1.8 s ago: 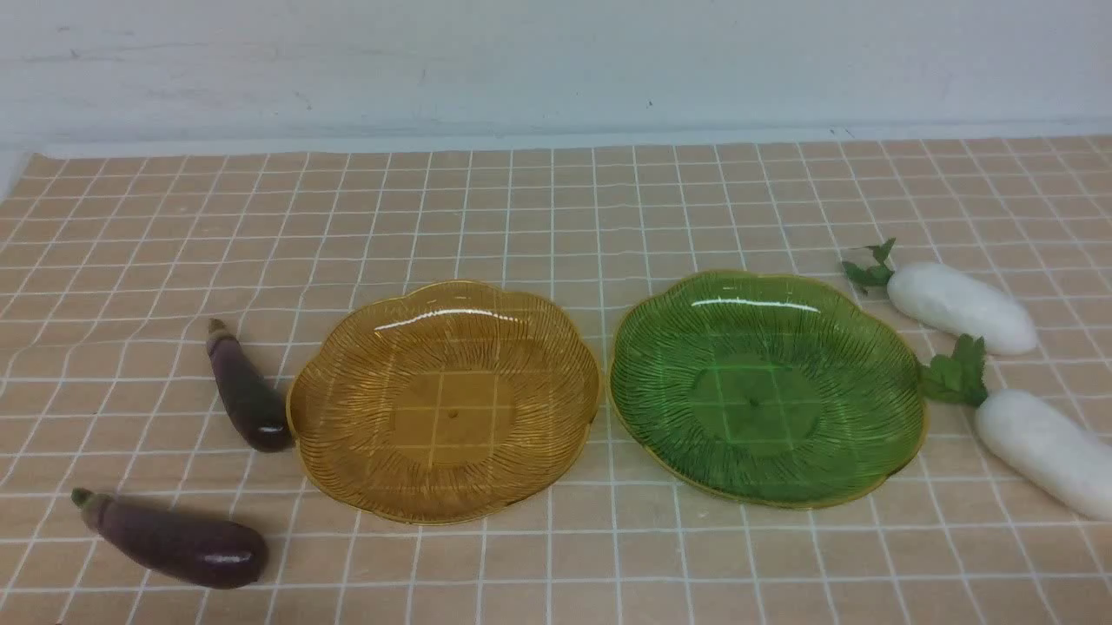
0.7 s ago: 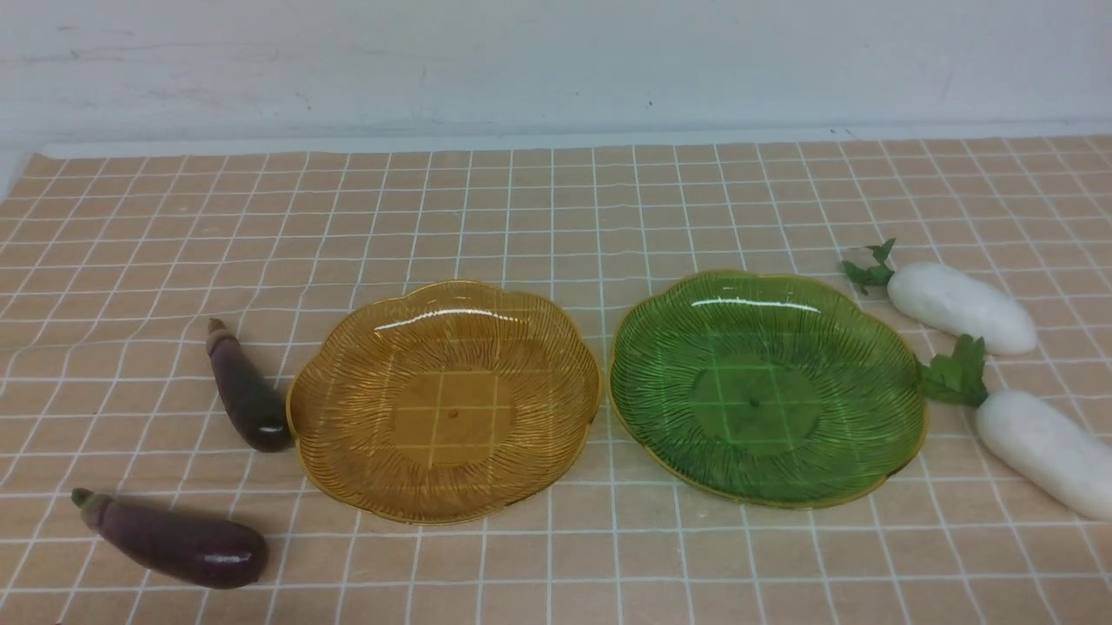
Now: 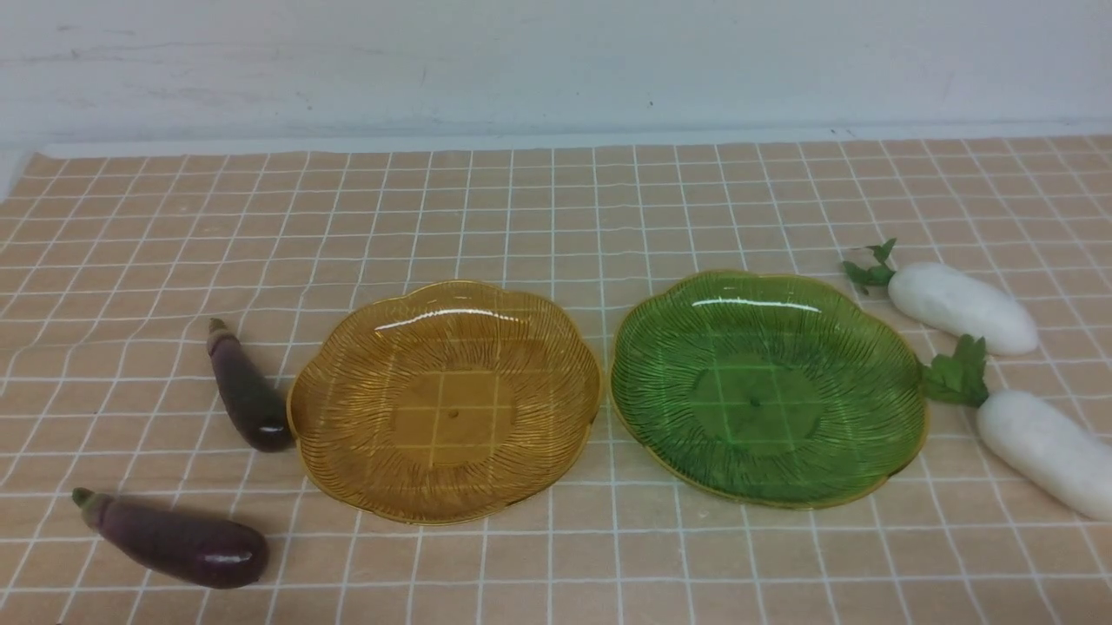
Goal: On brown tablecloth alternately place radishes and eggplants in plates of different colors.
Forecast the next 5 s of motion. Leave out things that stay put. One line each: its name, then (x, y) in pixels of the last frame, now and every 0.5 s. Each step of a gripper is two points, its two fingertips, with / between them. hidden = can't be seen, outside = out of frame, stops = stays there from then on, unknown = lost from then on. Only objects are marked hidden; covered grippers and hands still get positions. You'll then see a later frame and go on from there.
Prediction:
white radish with green leaves: (1036, 441) (1036, 441) (1036, 441) (1025, 411) (986, 346) (830, 291) (726, 376) (723, 396) stops
white radish with green leaves: (954, 304) (954, 304) (954, 304) (954, 304) (954, 304) (954, 304) (954, 304) (954, 304) (954, 304) (982, 282) (891, 322)
robot's right gripper: outside outside (1049, 388)/outside (1019, 503)/(1109, 463) (1020, 458)/(1086, 434) (753, 355)/(805, 337) (767, 316)/(823, 290) (950, 267)/(978, 254) (921, 326)/(989, 290) (960, 317)/(1016, 291) (898, 174)/(965, 177)

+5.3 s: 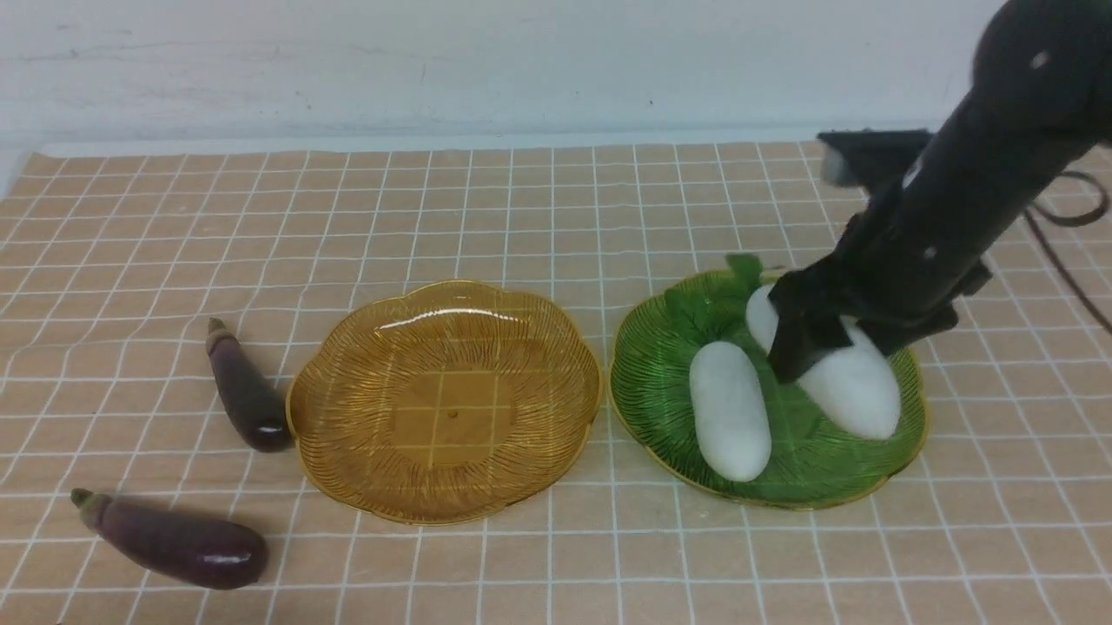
white radish with green leaves: (725, 399) (721, 399) (718, 399) (711, 401) (698, 408) stops
white radish with green leaves: (818, 356) (812, 359) (831, 380) (784, 399) (771, 403) stops
slender dark purple eggplant: (248, 392) (248, 392) (248, 392) (248, 392) (248, 392) (248, 392) (248, 392) (241, 397) (247, 362) (370, 342) (475, 407)
robot's left gripper: outside outside outside outside outside (274, 496)/(274, 496) (182, 372)/(218, 366) (201, 389)/(268, 380) (211, 310)/(246, 305) (490, 325)/(529, 321) (464, 317)/(517, 315)
robot's right gripper: (796, 354)/(859, 348) (784, 382)/(867, 353) (859, 351)/(872, 347) (1080, 446)/(1080, 446) outside stops

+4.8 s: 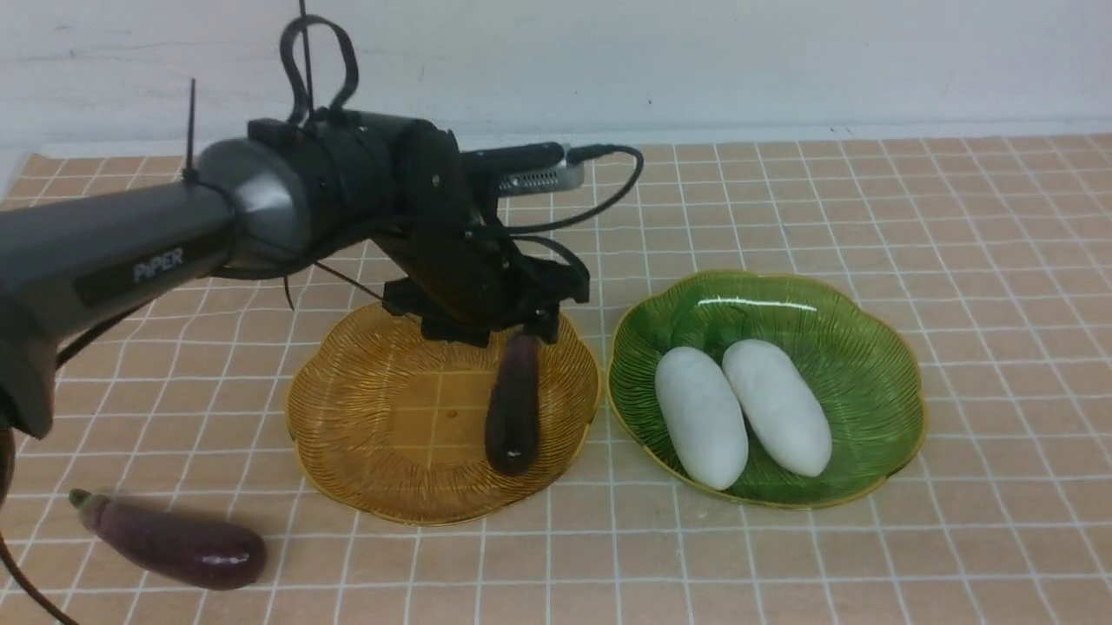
slender dark purple eggplant: (514, 403) (416, 413) (367, 415) (388, 416) (409, 417) stops
plump purple eggplant: (177, 540) (177, 540) (177, 540) (183, 544) (226, 440) (381, 364) (462, 385) (481, 393) (491, 392) stops
robot's left gripper: (498, 344)/(563, 339) (239, 273)/(242, 274) (108, 553)/(128, 545) (108, 553)/(198, 500) (174, 547)/(218, 529) (405, 334)/(450, 325) (453, 328)/(510, 331) (473, 319)/(473, 319) (469, 318)/(469, 318) (421, 260)/(421, 260) (225, 450)/(225, 450)

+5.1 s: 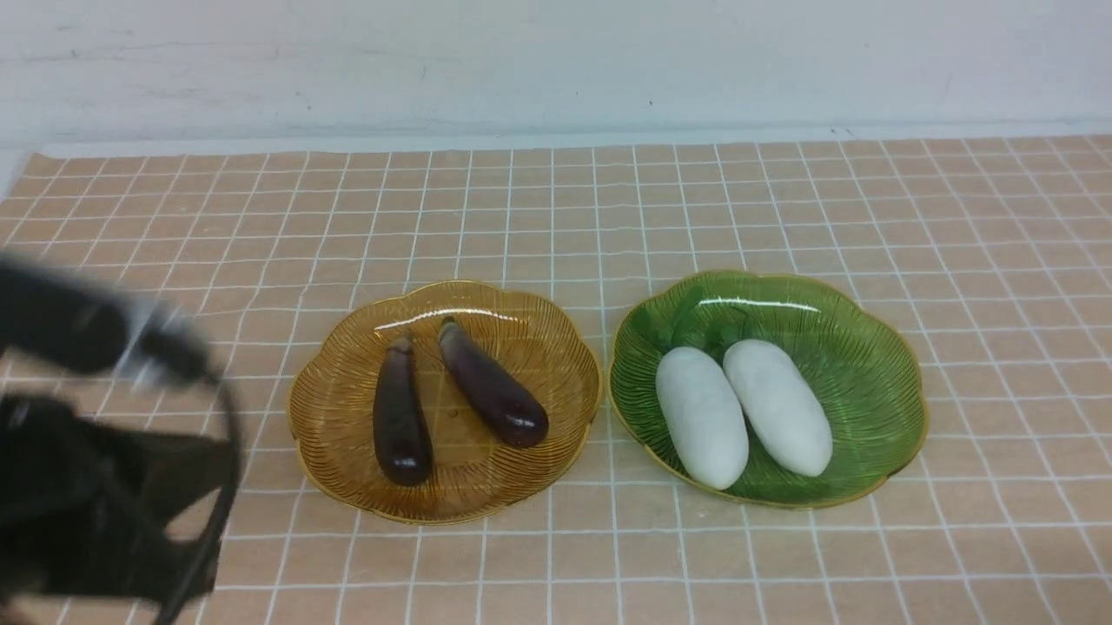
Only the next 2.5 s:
robot's left gripper: (210, 478)/(210, 478) (195, 564)/(195, 564) outside outside stops

